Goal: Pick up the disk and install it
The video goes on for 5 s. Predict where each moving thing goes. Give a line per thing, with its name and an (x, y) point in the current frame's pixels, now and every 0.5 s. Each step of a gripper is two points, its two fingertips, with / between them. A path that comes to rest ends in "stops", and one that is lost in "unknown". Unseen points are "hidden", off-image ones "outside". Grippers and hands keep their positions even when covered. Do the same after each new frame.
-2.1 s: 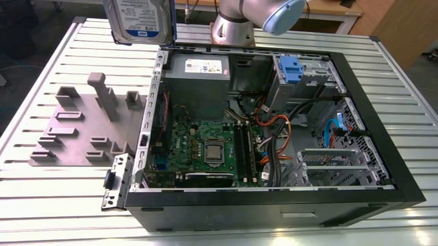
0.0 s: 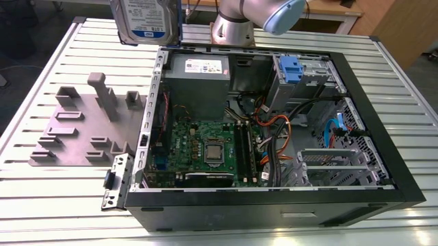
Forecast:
hard disk in blue caddy: (144, 1) (146, 1) (148, 1) (149, 1) (151, 1) (153, 1) (154, 1) (155, 1) (157, 1) stops

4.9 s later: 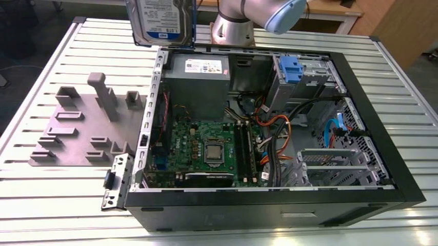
hard disk in blue caddy: (159, 1) (161, 1) (162, 1) (162, 1) (162, 2) (164, 2) (166, 3) stops

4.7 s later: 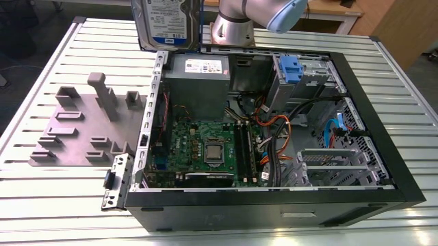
hard disk in blue caddy: (166, 4) (169, 5) (170, 5) (170, 6) (170, 7) (170, 8) (171, 8) (171, 10) (171, 11) stops

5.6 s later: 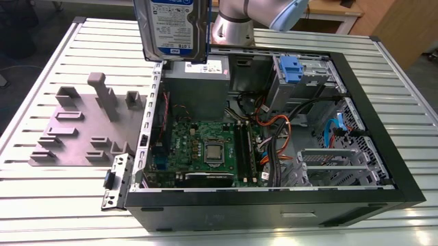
hard disk in blue caddy: (172, 14) (172, 15) (172, 16) (173, 17) (174, 18) (175, 22) (178, 24) (184, 24) (186, 25) stops
gripper: outside outside outside outside outside/(147, 1) outside/(147, 5) outside/(150, 6) outside/(157, 7) outside/(161, 8) stops

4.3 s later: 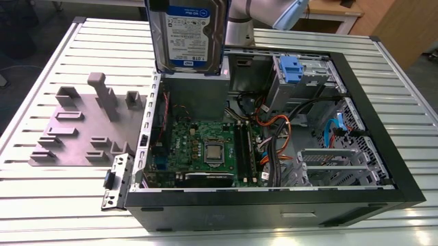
hard disk in blue caddy: (188, 26) (188, 27) (187, 28) (187, 29) (187, 29) (188, 29) (195, 30) (198, 32) (198, 33) stops
gripper: outside/(162, 9) (164, 0)/(161, 10) (164, 1)/(161, 11) (164, 2)/(161, 12) (164, 2)/(161, 12) (164, 2)/(161, 12) (171, 3)/(169, 13) (175, 4)/(173, 14) (175, 6)/(172, 17) (174, 9)/(172, 20) (174, 9)/(172, 20)

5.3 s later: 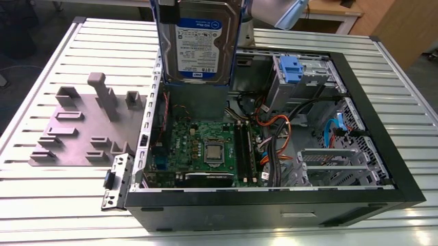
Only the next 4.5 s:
hard disk in blue caddy: (198, 37) (198, 37) (198, 37) (198, 39) (204, 41) (210, 42) (211, 44) (213, 46) (217, 47) (221, 49)
gripper: (174, 9)/(172, 20) (174, 10)/(172, 20) (174, 10)/(172, 21) (174, 11)/(172, 22) (178, 13)/(175, 24) (186, 14)/(184, 25) (187, 15)/(185, 27) (187, 19)/(185, 31) (190, 21)/(189, 33) (196, 22)/(195, 34)

